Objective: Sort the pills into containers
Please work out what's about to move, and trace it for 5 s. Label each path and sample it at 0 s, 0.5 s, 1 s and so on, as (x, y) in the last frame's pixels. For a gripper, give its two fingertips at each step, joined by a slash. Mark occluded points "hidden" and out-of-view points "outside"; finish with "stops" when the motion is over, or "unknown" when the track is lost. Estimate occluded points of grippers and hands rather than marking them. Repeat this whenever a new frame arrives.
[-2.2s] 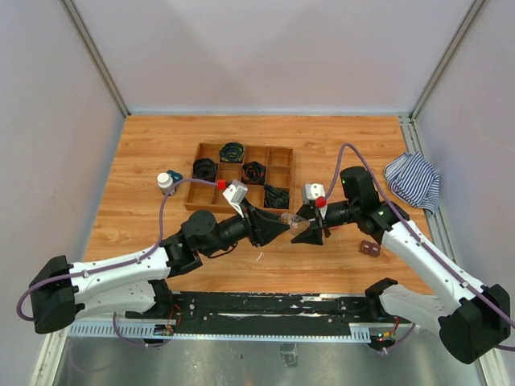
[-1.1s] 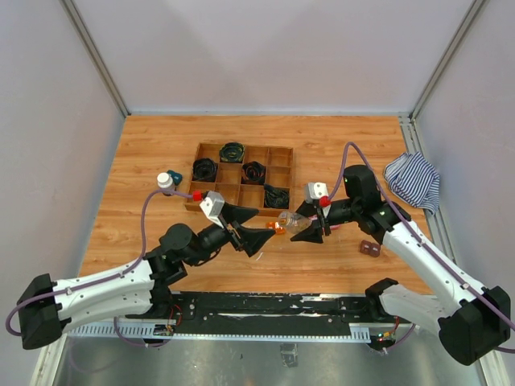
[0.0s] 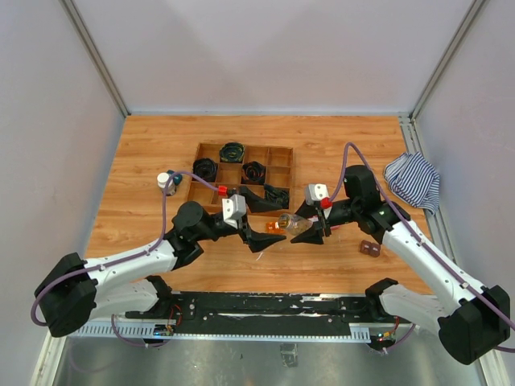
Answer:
robot's left gripper: (281, 207)/(286, 235) (284, 208)/(288, 230) (286, 215)/(288, 225) (283, 215)/(286, 222) (277, 210)/(286, 221) (264, 210)/(274, 242) (278, 201)/(286, 236) (287, 206)/(292, 237) (288, 209)/(291, 230) stops

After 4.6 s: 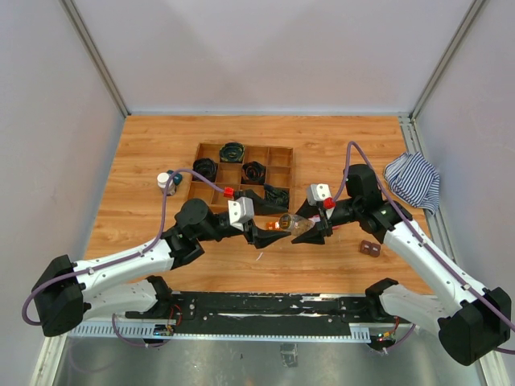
clear pill bottle: (297, 224) (297, 224) (296, 224) (294, 220) (293, 219) (293, 220) (298, 218) (306, 211) (309, 209) (305, 215) (303, 220)
robot's left gripper: (287, 210)/(291, 232) (287, 211)/(291, 230) (288, 216)/(290, 227) (279, 212)/(283, 218) (271, 202)/(280, 220) (257, 203)/(263, 224) (251, 211)/(256, 236) (253, 213)/(260, 242) (257, 224)/(261, 255) (258, 219)/(265, 253) (264, 219)/(271, 253)
robot's right gripper: (292, 239)/(288, 222) (292, 239)/(288, 222) (292, 239)/(288, 222) (289, 234)/(287, 217) (289, 234)/(286, 217) (289, 235)/(286, 217) (291, 232)/(288, 215) (303, 222)/(301, 205) (303, 223)/(301, 206) (299, 229)/(296, 212) (298, 233)/(295, 215)

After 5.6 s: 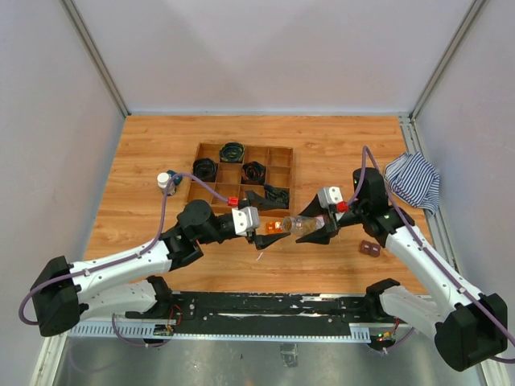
robot's left gripper: (285, 205)/(291, 232) (290, 220)/(291, 234) (282, 220)/(287, 228) (268, 208)/(279, 226) (250, 216)/(260, 245) (254, 212)/(265, 246) (256, 215)/(267, 250) (272, 217)/(279, 250) (281, 214)/(288, 243) (284, 214)/(290, 238) (285, 216)/(290, 237)

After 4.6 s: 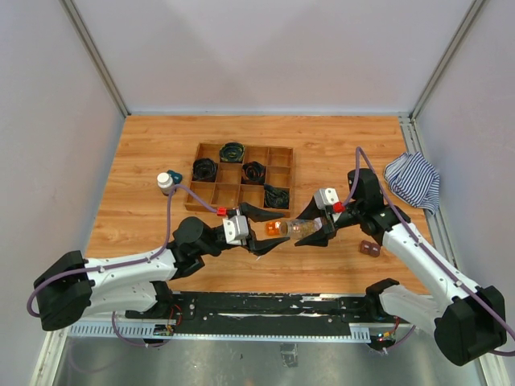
robot's left gripper: (285, 215)/(290, 237) (285, 217)/(290, 237) (287, 223)/(290, 236) (288, 219)/(294, 227) (276, 207)/(292, 226) (272, 214)/(280, 250) (284, 214)/(288, 243) (284, 212)/(289, 238) (286, 220)/(288, 234) stops

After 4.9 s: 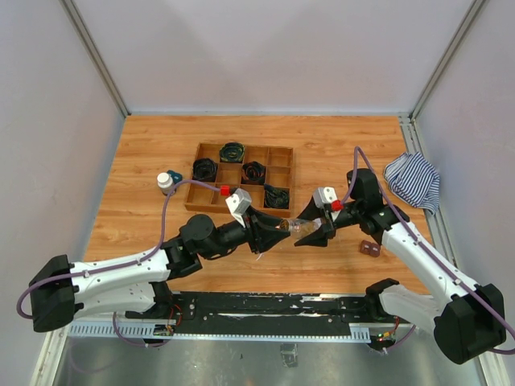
robot's left gripper: (285, 223)/(290, 230) (284, 218)/(296, 234) (267, 213)/(279, 237) (261, 223)/(271, 252) (259, 225)/(268, 257) (252, 229)/(258, 261) (245, 226)/(253, 260) (253, 229)/(262, 264) (258, 230)/(266, 266) (268, 221)/(276, 257) (278, 216)/(285, 247)

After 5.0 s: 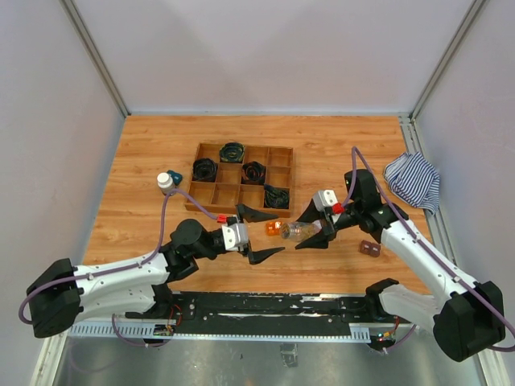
robot's left gripper: (278, 216)/(285, 247) (284, 216)/(290, 244) (288, 223)/(291, 237) (287, 223)/(292, 232) (284, 218)/(292, 222) (272, 212)/(293, 220) (269, 218)/(281, 252) (279, 218)/(284, 248) (283, 215)/(287, 241) (284, 217)/(289, 238) (287, 221)/(289, 236)

